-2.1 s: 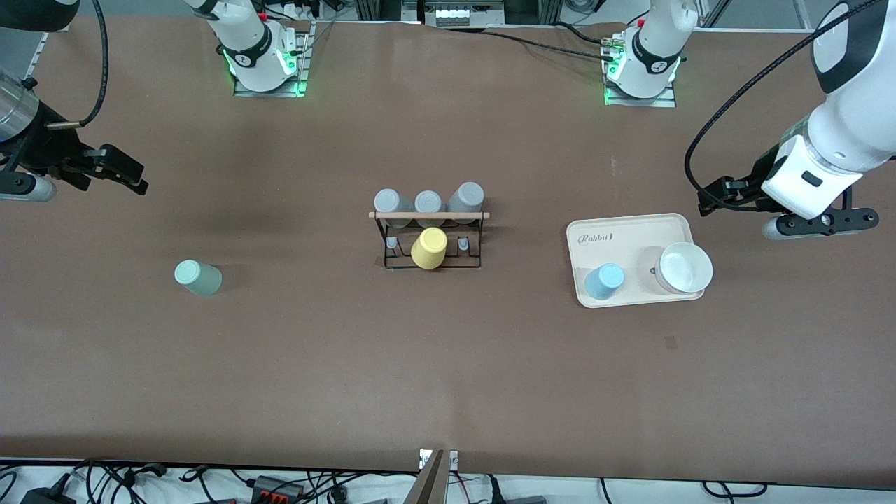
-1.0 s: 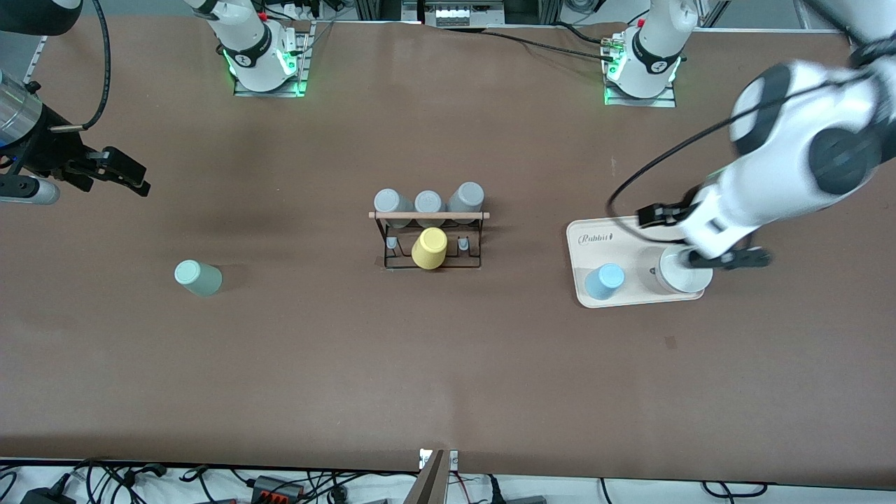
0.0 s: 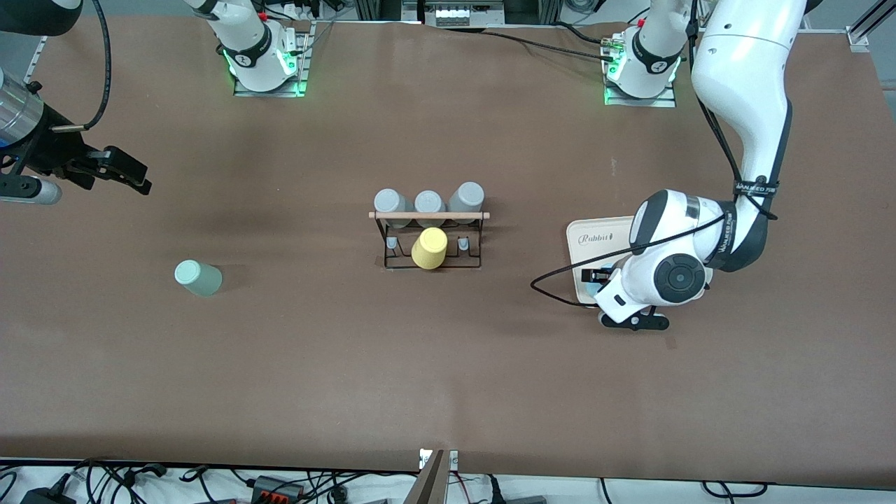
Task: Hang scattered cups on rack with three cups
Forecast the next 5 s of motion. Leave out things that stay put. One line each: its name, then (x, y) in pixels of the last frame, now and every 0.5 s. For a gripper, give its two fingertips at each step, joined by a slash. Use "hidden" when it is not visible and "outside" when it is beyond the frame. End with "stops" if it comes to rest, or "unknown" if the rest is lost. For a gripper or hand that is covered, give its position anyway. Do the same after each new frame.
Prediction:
light blue cup: (605, 281) hidden hidden hidden hidden (475, 248) hidden hidden hidden hidden (463, 249)
robot's left gripper: (591, 276)/(631, 278) (588, 277)/(627, 280) (593, 279)/(629, 280) (591, 273)/(618, 275) (541, 261)/(571, 267) (474, 242)/(505, 244) (454, 236)/(484, 238) (451, 240)/(480, 242) (470, 264)/(512, 265) (615, 289)/(662, 282) (638, 246)/(688, 243)
robot's right gripper: (94, 185)/(146, 190) (93, 184)/(145, 189) (91, 184)/(143, 189) (91, 184)/(143, 189) (90, 184)/(143, 189) (101, 189)/(151, 194) (122, 226)/(167, 232) (145, 267)/(186, 265) (170, 270)/(208, 268) (172, 270)/(206, 267) (179, 273)/(204, 270)

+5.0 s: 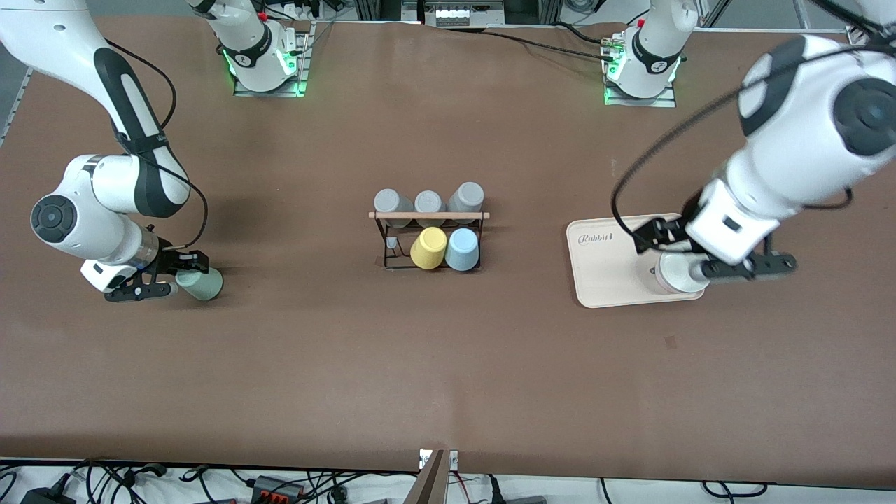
mint green cup: (200, 281) (240, 274) (311, 260) (352, 252) (382, 247) (392, 250) stops
robot's left gripper: (639, 248)/(689, 244) (675, 228)/(726, 226) (695, 215)/(748, 213) (709, 215)/(762, 212) stops
robot's right gripper: (179, 273)/(204, 270) (207, 266)/(235, 266) (290, 244)/(318, 249) (349, 224)/(377, 233) (371, 224)/(397, 233) (377, 234)/(403, 243) (369, 238)/(405, 248) (274, 254)/(319, 262) (161, 233)/(207, 247) (109, 202)/(158, 214) (114, 179)/(163, 188)

